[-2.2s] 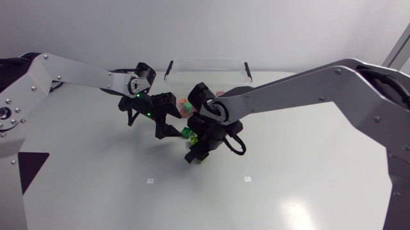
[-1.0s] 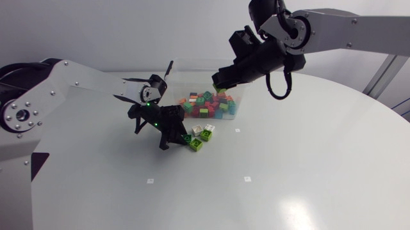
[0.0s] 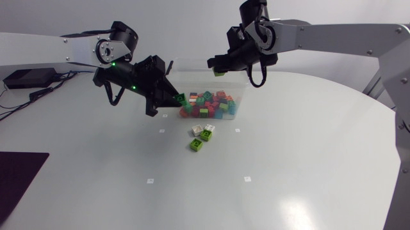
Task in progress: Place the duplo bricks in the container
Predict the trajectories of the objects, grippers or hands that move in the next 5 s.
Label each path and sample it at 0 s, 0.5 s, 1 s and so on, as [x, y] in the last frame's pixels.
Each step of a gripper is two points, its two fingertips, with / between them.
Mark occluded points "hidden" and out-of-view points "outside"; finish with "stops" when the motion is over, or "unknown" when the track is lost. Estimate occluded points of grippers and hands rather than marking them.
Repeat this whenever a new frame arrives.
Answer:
dark green duplo brick: [180, 98] [185, 84] [189, 69] [192, 64] [190, 94] [187, 97] stops
robot's left gripper: [180, 100]/[181, 108] [185, 65]/[188, 72] [187, 60]/[192, 65] [190, 59]/[195, 64] [186, 57]/[199, 68] [169, 46]/[185, 61] [154, 46]/[173, 65] [152, 58]/[169, 81] [156, 86]/[166, 113] [167, 119]/[171, 142] [184, 124]/[188, 143]
robot's right gripper: [214, 73]/[222, 72] [211, 71]/[228, 70] [217, 90]/[237, 86] [209, 121]/[228, 114] [204, 136]/[221, 127] [203, 128]/[220, 119] [204, 129]/[221, 122] [210, 138]/[226, 130] [205, 133]/[220, 127] [208, 135]/[216, 132] [212, 134]/[219, 131]

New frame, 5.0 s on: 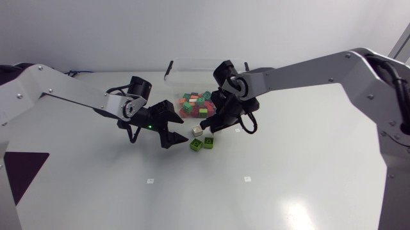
white duplo brick: [197, 131] [197, 131] [198, 131] [200, 131] [198, 121] [192, 97] [186, 73] [184, 82] [184, 101] stops
white duplo brick: hidden hidden [223, 89] [224, 72] [222, 67] [211, 84] [199, 101] [195, 107] stops
robot's left gripper: [184, 124]/[188, 143] [189, 125]/[194, 141] [197, 128]/[201, 141] [202, 133]/[204, 139] [199, 121]/[202, 126] [182, 85]/[187, 90] [177, 68]/[184, 71] [184, 63]/[192, 66] [169, 60]/[188, 69] [157, 75]/[176, 90] [160, 108]/[174, 127]
robot's right gripper: [212, 134]/[219, 131] [216, 118]/[224, 116] [219, 91]/[227, 90] [223, 71]/[231, 71] [220, 66]/[228, 66] [215, 71]/[229, 71] [213, 75]/[232, 73] [210, 109]/[231, 105] [208, 131]/[228, 126] [200, 138]/[220, 134] [203, 142]/[217, 140]

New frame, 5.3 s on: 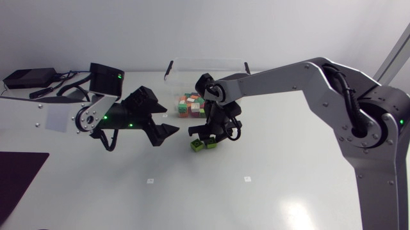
lime green duplo brick: [210, 142] [225, 128] [238, 109] [245, 89] [240, 79] [228, 75] [218, 77] [217, 105] stops
lime green duplo brick: [197, 145] [197, 145] [197, 145] [198, 146] [195, 128] [190, 97] [187, 70] [193, 61] [191, 87] [189, 95] [189, 95]
robot's left gripper: [168, 113]/[180, 134] [182, 134]/[191, 154] [195, 137]/[203, 155] [199, 145]/[203, 154] [196, 141]/[199, 148] [186, 112]/[190, 119] [187, 67]/[192, 73] [192, 61]/[198, 66] [197, 57]/[206, 63] [177, 60]/[194, 70] [129, 50]/[152, 61]
robot's right gripper: [206, 146]/[217, 144] [221, 138]/[229, 137] [233, 110]/[242, 110] [239, 98]/[248, 99] [235, 64]/[245, 66] [216, 68]/[225, 69] [211, 73]/[225, 74] [220, 58]/[242, 60] [239, 67]/[266, 67] [270, 74]/[300, 73] [297, 86]/[331, 83]

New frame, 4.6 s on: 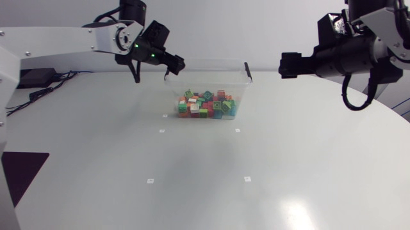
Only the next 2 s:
robot's left gripper: [167, 58]/[185, 69] [122, 52]/[146, 63] [88, 58]/[118, 72] [64, 78]/[100, 93] [49, 107]/[89, 121]
robot's right gripper: [276, 74]/[307, 74] [301, 87]/[337, 84] [321, 101]/[360, 97] [334, 115]/[378, 109] [339, 130]/[383, 124]

